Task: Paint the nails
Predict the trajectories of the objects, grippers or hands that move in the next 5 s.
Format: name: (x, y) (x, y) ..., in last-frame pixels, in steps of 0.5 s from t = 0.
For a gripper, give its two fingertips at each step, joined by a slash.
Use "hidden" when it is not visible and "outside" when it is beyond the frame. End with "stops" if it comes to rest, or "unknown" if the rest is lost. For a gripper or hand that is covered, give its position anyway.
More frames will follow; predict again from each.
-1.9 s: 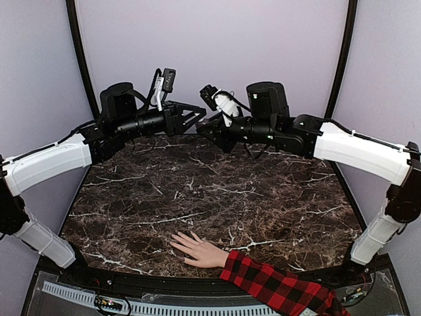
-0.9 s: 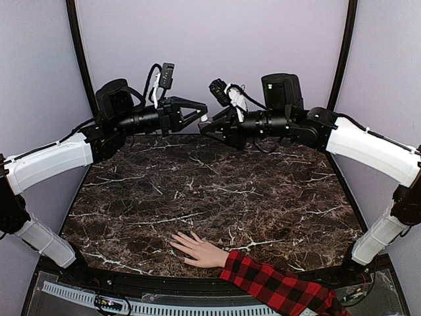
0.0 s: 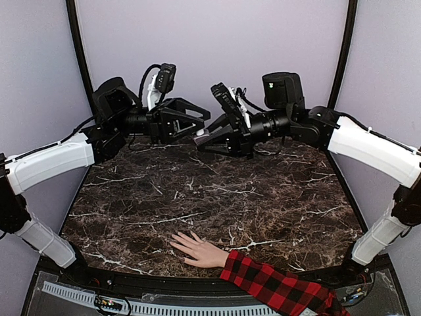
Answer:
nail polish bottle with white cap: (201, 134) (206, 119) (205, 122) (205, 124) (205, 122) (205, 125) (206, 130) (207, 131) (207, 117) stops
robot's left gripper: (208, 114)/(203, 123) (196, 103)/(201, 107) (197, 111)/(204, 113) (203, 113)/(205, 114) (206, 111)/(208, 113) (208, 116)/(208, 118) (212, 118)/(209, 122) (214, 118)/(209, 126) (202, 104)/(203, 108) stops
robot's right gripper: (197, 148)/(196, 141) (202, 127)/(206, 122) (201, 133)/(205, 128) (201, 130)/(206, 125) (202, 130)/(206, 125) (201, 137)/(203, 132) (202, 143)/(200, 139) (202, 145)/(200, 139) (204, 128)/(206, 123) (204, 127)/(208, 122) (205, 129)/(210, 124)

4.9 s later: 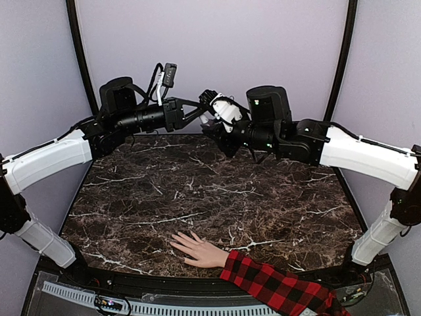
nail polish bottle with white cap: (206, 120) (207, 120) (207, 121) (207, 124) (208, 129) (209, 132) (209, 133) (208, 132) (207, 131) (207, 131) (199, 128)
robot's left gripper: (203, 106)/(206, 108) (205, 109)/(207, 109) (206, 109)/(207, 110) (208, 113)/(208, 114) (208, 117)/(208, 119) (208, 119)/(208, 121) (207, 119)/(207, 121) (206, 117)/(206, 122) (204, 116)/(204, 120) (203, 117)/(203, 119) (194, 115)/(195, 116)
robot's right gripper: (204, 131)/(209, 125) (205, 127)/(210, 122) (204, 129)/(208, 123) (204, 134)/(207, 128) (204, 140)/(206, 134) (205, 144)/(207, 136) (205, 145)/(207, 136) (206, 142)/(207, 136) (206, 141)/(207, 135) (206, 142)/(208, 132) (209, 157)/(215, 132)

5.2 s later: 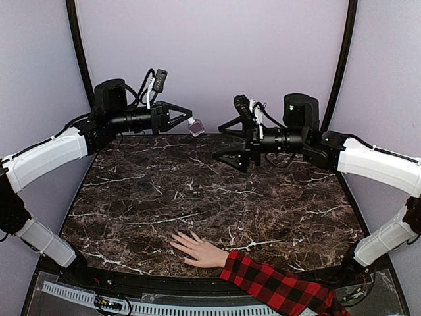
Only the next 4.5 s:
nail polish bottle with white cap: (195, 126) (190, 132) (188, 150) (187, 173) (193, 184) (192, 188) (191, 188) hidden (191, 187) (191, 187)
robot's left gripper: (189, 113)/(191, 114) (184, 119)/(187, 120) (183, 138)/(186, 139) (184, 163)/(187, 164) (191, 174)/(194, 176) (191, 179)/(194, 180) (189, 177)/(195, 181) (184, 168)/(201, 178) (169, 138)/(189, 145) (138, 139)/(160, 138)
robot's right gripper: (214, 156)/(220, 130) (222, 153)/(231, 130) (223, 154)/(232, 132) (223, 155)/(232, 133) (223, 156)/(232, 135) (223, 156)/(232, 135) (223, 156)/(232, 135) (223, 157)/(232, 135) (227, 151)/(238, 132) (253, 147)/(270, 141)

